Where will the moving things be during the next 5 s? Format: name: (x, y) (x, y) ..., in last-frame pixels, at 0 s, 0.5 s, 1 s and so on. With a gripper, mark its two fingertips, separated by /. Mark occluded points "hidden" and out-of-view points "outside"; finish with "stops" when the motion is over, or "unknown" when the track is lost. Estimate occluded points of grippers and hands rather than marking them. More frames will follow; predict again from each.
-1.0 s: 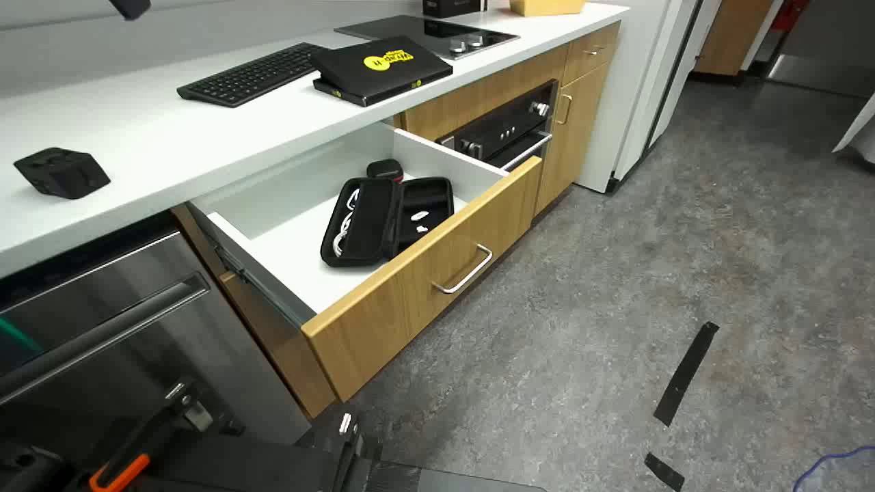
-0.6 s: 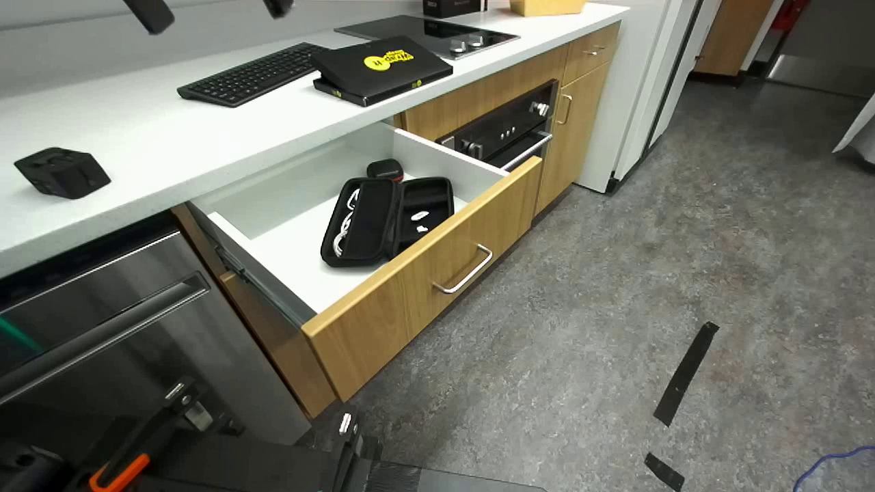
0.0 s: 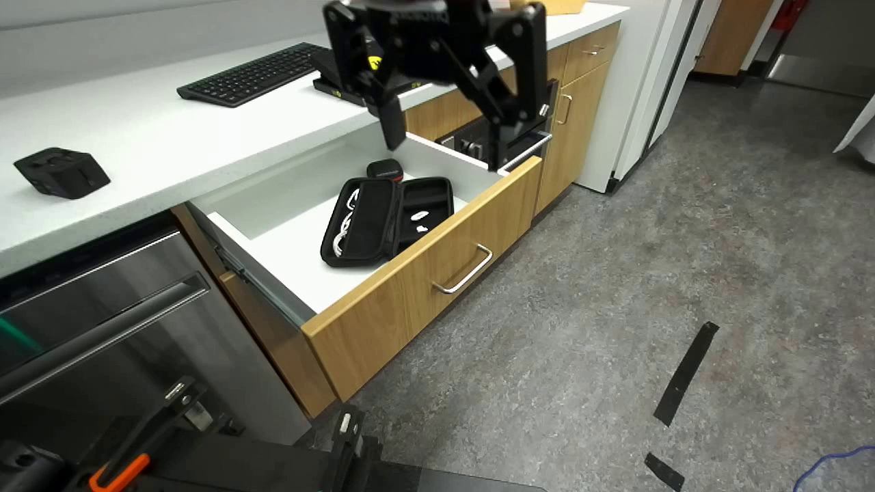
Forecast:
wooden drawer with metal handle: (380, 242) (380, 242) (380, 242) (380, 242) (377, 241) (358, 230) (340, 221) (337, 219) (320, 209) (304, 199) (287, 189)
black zippered case: (386, 220) (386, 220) (386, 220) (386, 220) (383, 219) (364, 208) (347, 198) (344, 196) (328, 187) hidden hidden
small black pouch: (384, 171) (384, 171) (384, 171) (384, 171) (382, 170) (368, 162) (355, 156) (352, 154) (339, 148) hidden hidden
black two-finger gripper: (395, 146)/(495, 168) (434, 182)/(527, 208) (469, 205)/(550, 238) (537, 250)/(604, 285) (525, 257)/(571, 292) (485, 239)/(530, 270) (449, 223)/(493, 252) (441, 227)/(483, 256) (414, 237)/(451, 265) (387, 219)/(426, 245) (361, 201)/(400, 225)

